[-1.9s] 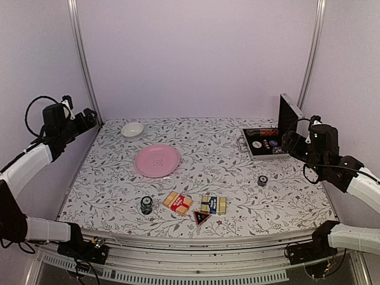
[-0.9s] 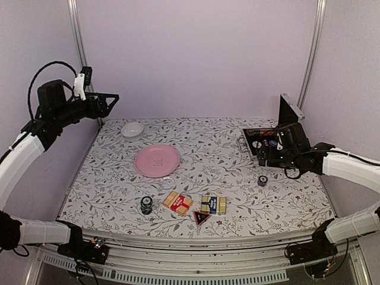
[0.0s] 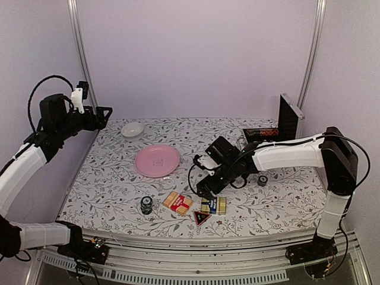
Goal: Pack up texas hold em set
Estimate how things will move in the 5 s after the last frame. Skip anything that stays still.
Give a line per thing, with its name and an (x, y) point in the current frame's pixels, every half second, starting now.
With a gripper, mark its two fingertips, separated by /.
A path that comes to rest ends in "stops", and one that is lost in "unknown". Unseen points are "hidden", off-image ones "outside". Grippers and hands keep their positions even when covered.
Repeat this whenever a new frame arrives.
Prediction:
blue card deck: (213, 205) (214, 205) (213, 205) (214, 204) (214, 204) (214, 204) (216, 200) (225, 176) (247, 151) (259, 139) (259, 140)
robot's right gripper: (199, 194)/(215, 181) (201, 195)/(219, 182) (206, 191)/(226, 180) (211, 186)/(232, 176) (204, 202)/(224, 192) (205, 207)/(224, 196) (206, 207)/(221, 198) (211, 190)/(226, 184) (245, 135)/(259, 135) (251, 135)/(263, 134) (253, 137)/(265, 135)

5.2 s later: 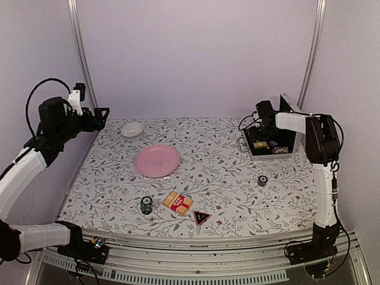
blue card deck: (259, 141) (258, 141) (258, 142) (251, 146) (243, 151) (242, 151) (242, 151) (241, 151) hidden (241, 151) (241, 151)
aluminium poker case: (274, 134) (273, 134) (273, 135) (267, 138) (260, 141) stops
robot's right gripper: (251, 138)/(263, 136) (250, 139)/(261, 138) (249, 141)/(260, 141) (243, 145)/(254, 144) (233, 152)/(248, 149) (235, 147)/(245, 146) (235, 150)/(245, 149) (217, 146)/(232, 142) (173, 196)/(191, 180) (172, 207)/(186, 190) (172, 214)/(184, 197)

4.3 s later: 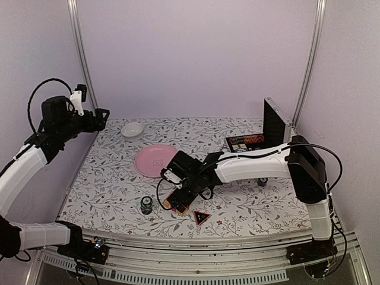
red card deck: (178, 203) (177, 203) (177, 203) (179, 198) (231, 146) (254, 150) (258, 148) stops
robot's right gripper: (173, 206)/(188, 189) (171, 214)/(184, 197) (173, 212)/(183, 198) (175, 206)/(186, 194) (225, 151)/(239, 146) (248, 149)/(261, 146) (253, 144)/(265, 140) (256, 147)/(269, 144) (256, 151)/(268, 148) (255, 150)/(267, 148) (253, 148)/(267, 147)

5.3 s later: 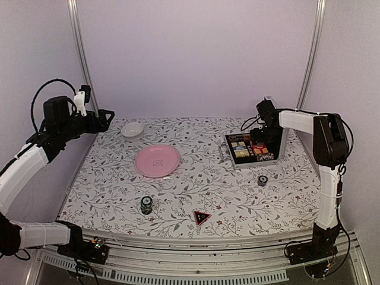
black and red triangular marker: (201, 217) (201, 217) (201, 217) (201, 217) (201, 217) (201, 217) (201, 217) (201, 217) (214, 194) (233, 162) (241, 148)
robot's left gripper: (95, 114)/(114, 114) (94, 113)/(113, 114) (82, 111)/(103, 109) (72, 110)/(94, 107) (72, 110)/(95, 107) (73, 110)/(95, 106) stops
robot's right gripper: (253, 142)/(269, 141) (254, 142)/(266, 141) (224, 139)/(242, 132) (193, 203)/(218, 195) (189, 223)/(214, 218) (192, 222)/(213, 217) (194, 221)/(213, 216) (194, 220)/(212, 215) (200, 215)/(215, 211) (231, 159)/(245, 158) (236, 150)/(248, 148)

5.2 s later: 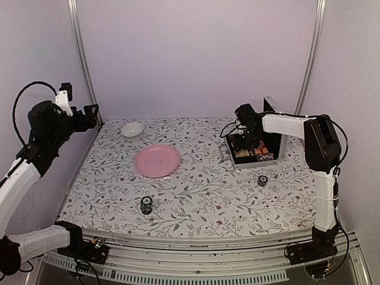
clear round dealer button: (167, 183) (167, 183) (167, 183) (167, 183) (167, 183) hidden hidden hidden hidden hidden (180, 179)
robot's right gripper: (235, 149)/(247, 147) (235, 148)/(246, 146) (233, 148)/(245, 147) (233, 150)/(247, 148) (217, 132)/(237, 129) (167, 180)/(186, 169) (162, 191)/(180, 179) (159, 190)/(176, 179) (162, 185)/(176, 176) (164, 184)/(175, 177) (172, 186)/(184, 179)

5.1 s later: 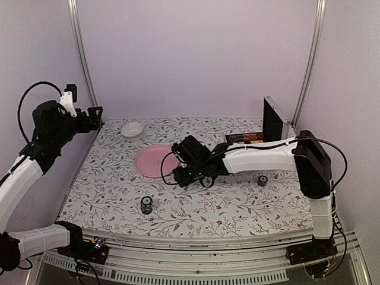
clear round dealer button: (180, 179) (236, 143) (251, 144) (256, 143) stops
robot's left gripper: (80, 110)/(102, 109) (80, 110)/(101, 109) (79, 110)/(101, 108) (79, 110)/(101, 108) (79, 110)/(101, 108) (79, 110)/(101, 109) (79, 110)/(101, 109) (79, 110)/(101, 109) (79, 110)/(101, 109) (87, 115)/(107, 114) (117, 134)/(137, 138)
robot's right gripper: (177, 177)/(190, 171) (234, 144)/(247, 142) (249, 146)/(261, 144) (254, 144)/(265, 143) (254, 143)/(265, 142) (255, 143)/(267, 142) (254, 144)/(267, 142) (254, 143)/(268, 142) (246, 140)/(262, 136) (227, 129)/(247, 122) (238, 137)/(259, 131)

